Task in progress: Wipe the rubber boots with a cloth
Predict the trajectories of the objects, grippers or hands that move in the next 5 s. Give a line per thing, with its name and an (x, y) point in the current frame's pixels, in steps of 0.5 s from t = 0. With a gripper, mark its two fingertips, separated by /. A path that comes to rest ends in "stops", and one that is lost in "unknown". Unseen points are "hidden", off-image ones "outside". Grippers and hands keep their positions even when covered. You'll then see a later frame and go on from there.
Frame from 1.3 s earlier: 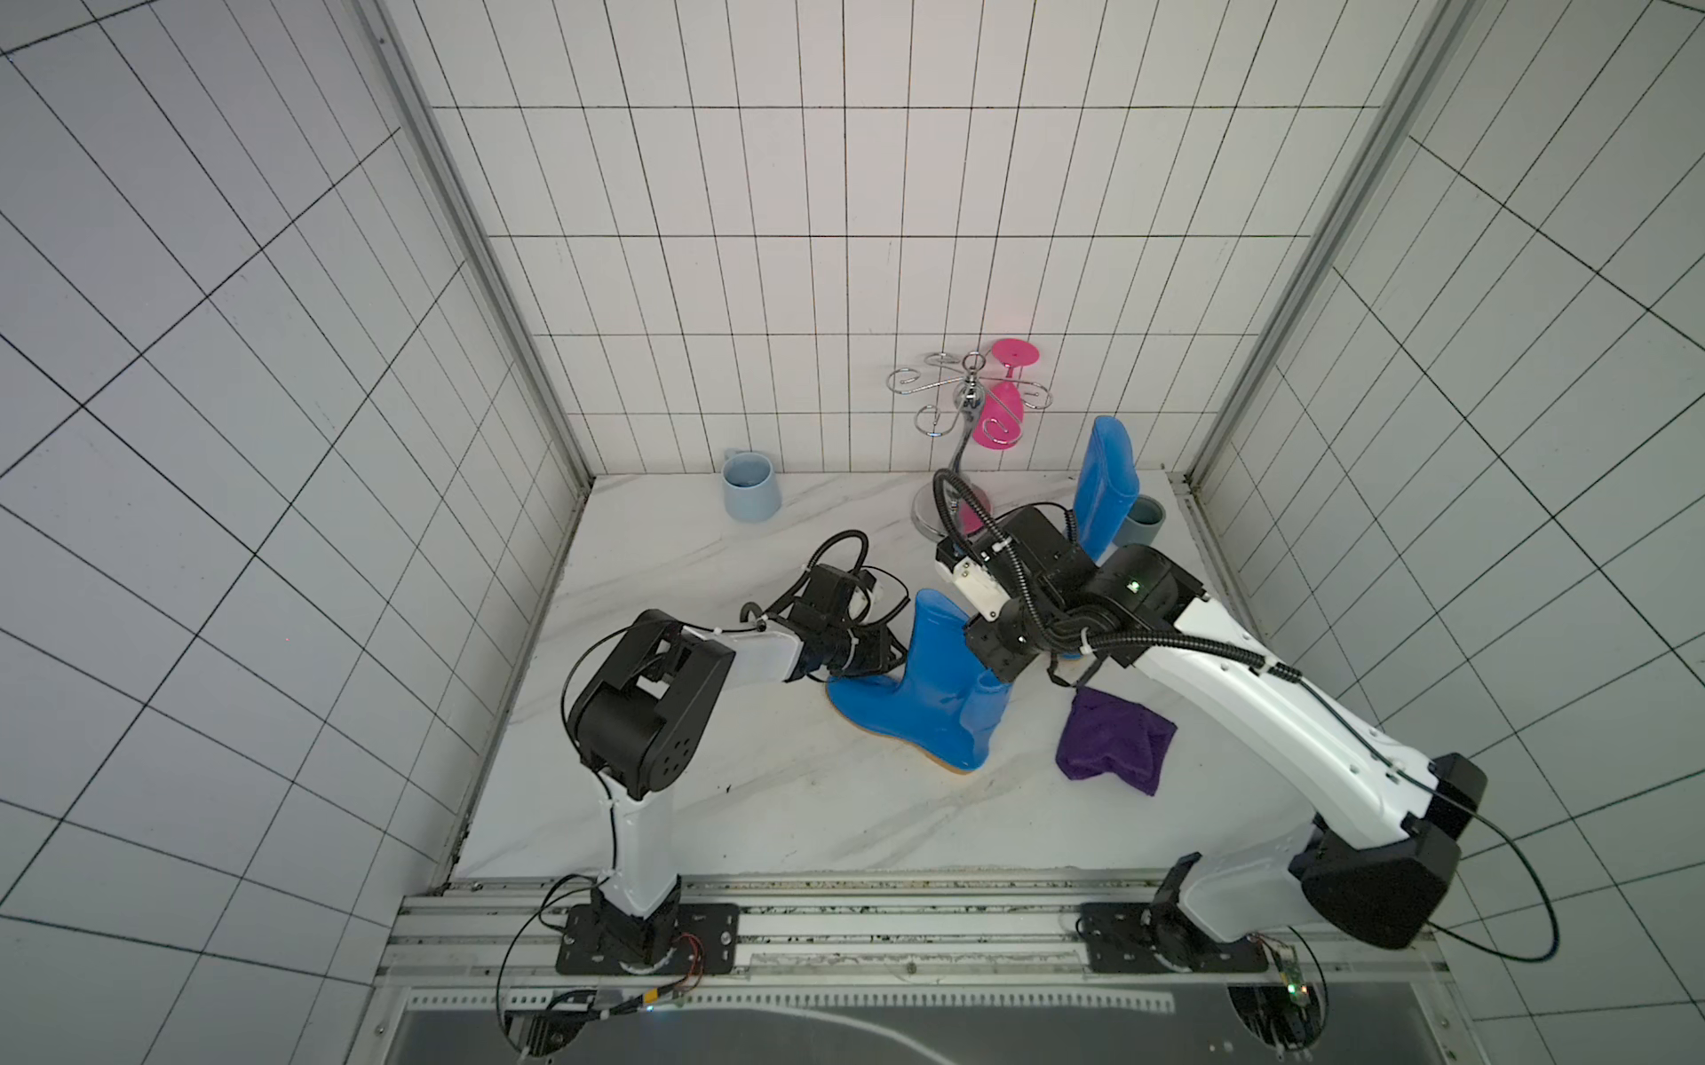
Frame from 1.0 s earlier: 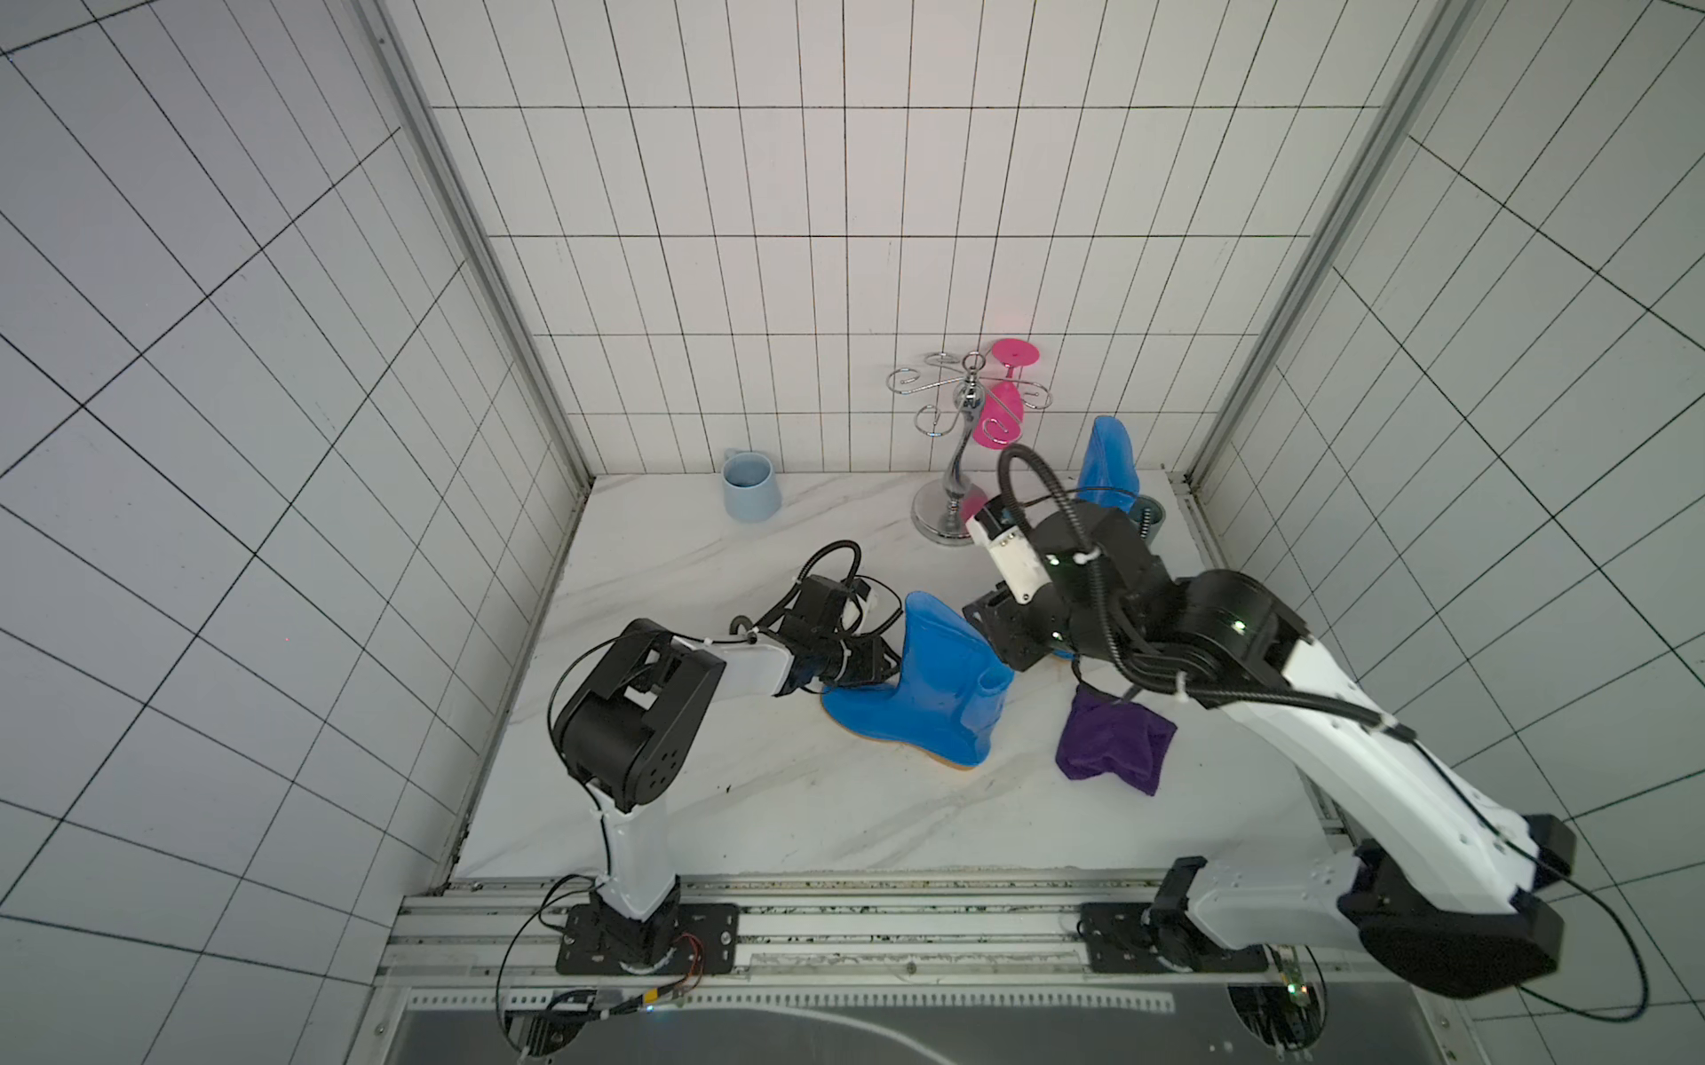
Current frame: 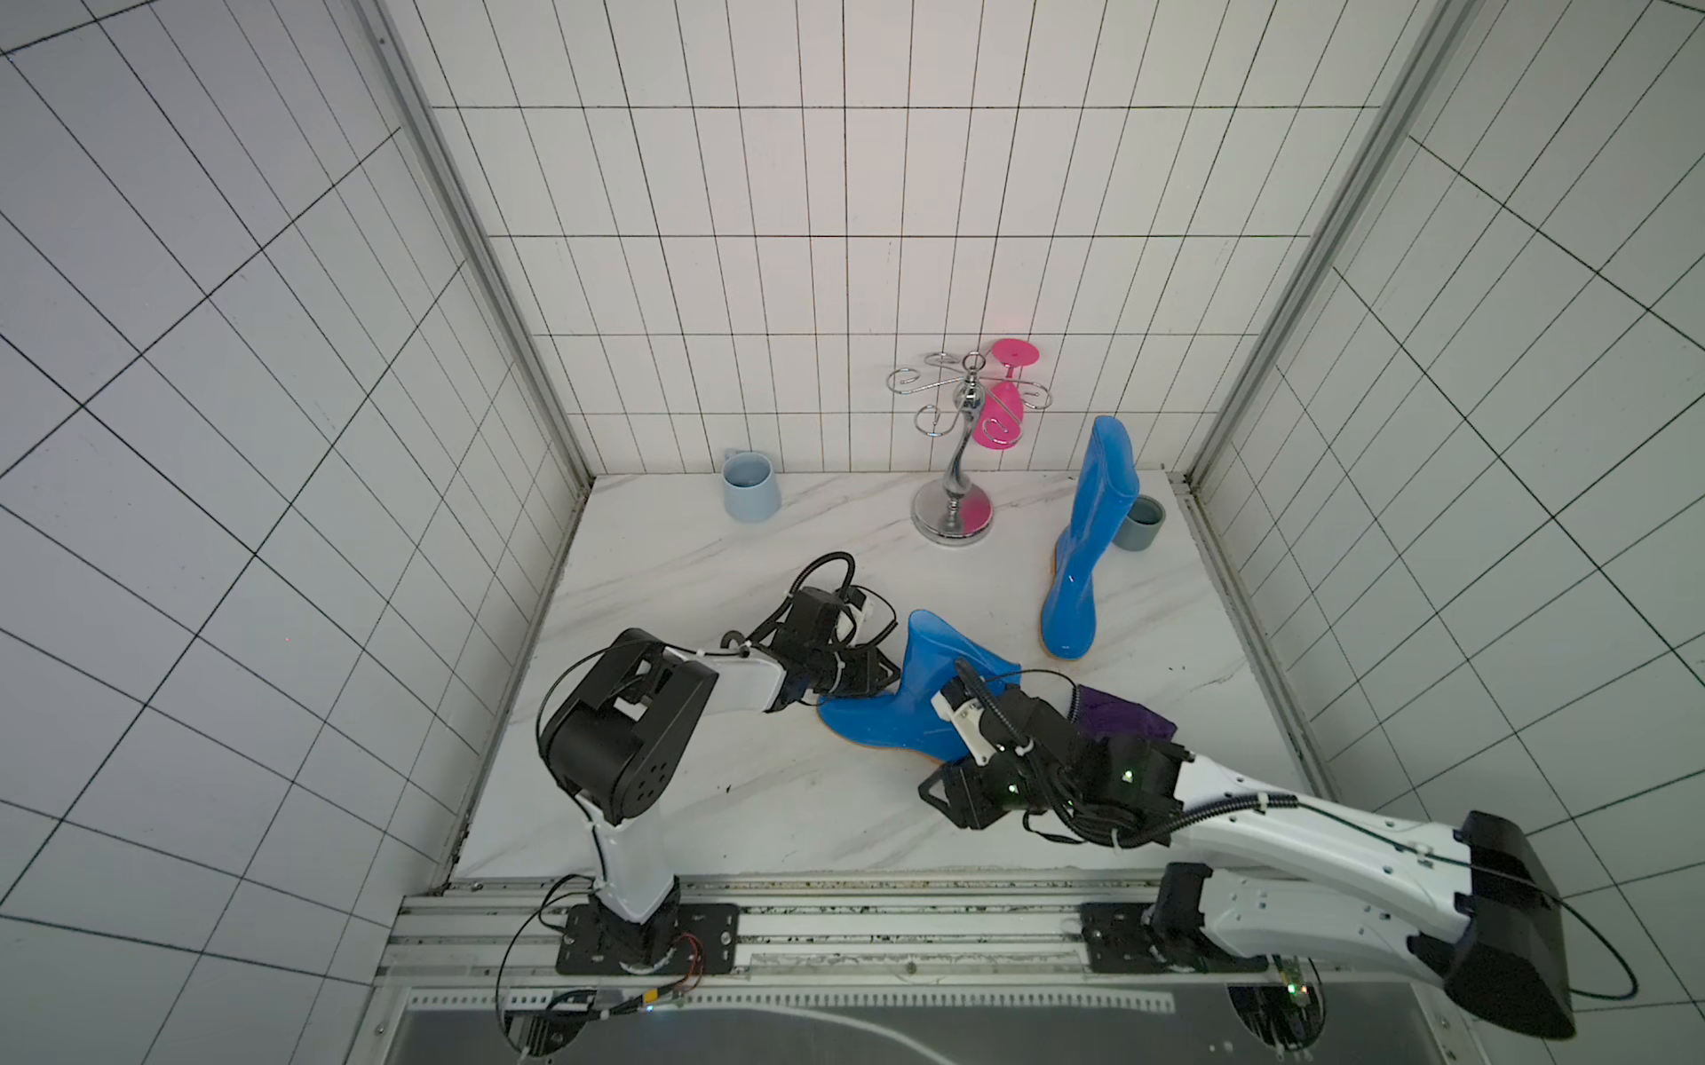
blue rubber boot: (924, 690) (936, 688) (949, 663) (970, 664) (989, 679) (996, 684) (996, 684) (996, 683) (999, 658) (1012, 599) (1025, 557)
robot's left gripper: (888, 677)/(899, 676) (888, 678)/(899, 677) (902, 690)/(913, 690) (943, 723)/(955, 724) (948, 726)/(960, 727) (947, 671)/(958, 671) (925, 667)/(936, 666) (919, 661)/(929, 659) (916, 660)/(926, 657) (909, 668)/(919, 665) (898, 670)/(908, 666)
robot's right gripper: (920, 793)/(945, 780) (936, 805)/(965, 793) (976, 765)/(1008, 754) (1012, 721)/(1045, 711) (1002, 600)/(1041, 596) (1007, 553)/(1053, 556) (989, 569)/(1034, 575) (978, 577)/(1017, 584) (1018, 562)/(1021, 563) (1046, 501)/(1049, 501) (1042, 462)/(1045, 462)

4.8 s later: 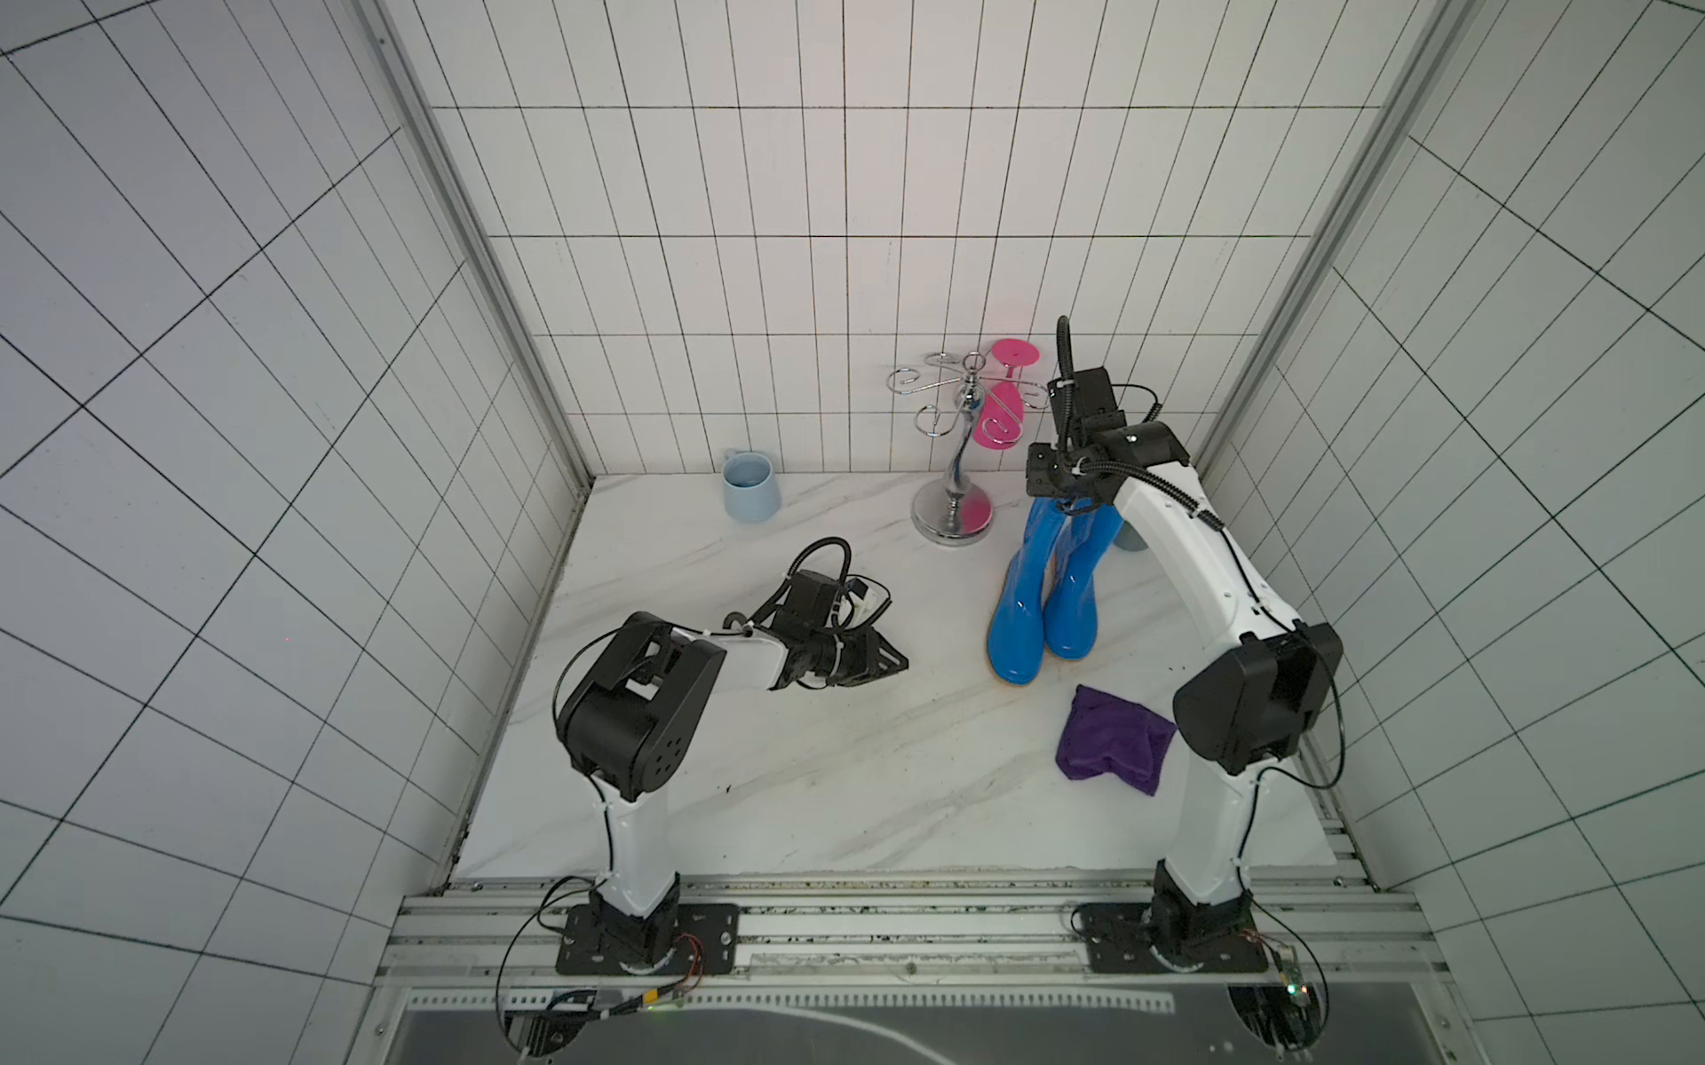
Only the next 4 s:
robot's left gripper: (898, 668)/(908, 665) (897, 665)/(907, 662) (883, 639)/(897, 636) (771, 584)/(826, 582) (677, 609)/(747, 599) (626, 623)/(692, 604) (650, 621)/(714, 611) (640, 613)/(703, 598) (639, 614)/(703, 599)
robot's right gripper: (1050, 474)/(1054, 474) (1040, 452)/(1044, 452) (1076, 438)/(1123, 442) (1090, 608)/(1159, 619) (1101, 618)/(1170, 627) (1110, 625)/(1180, 637) stops

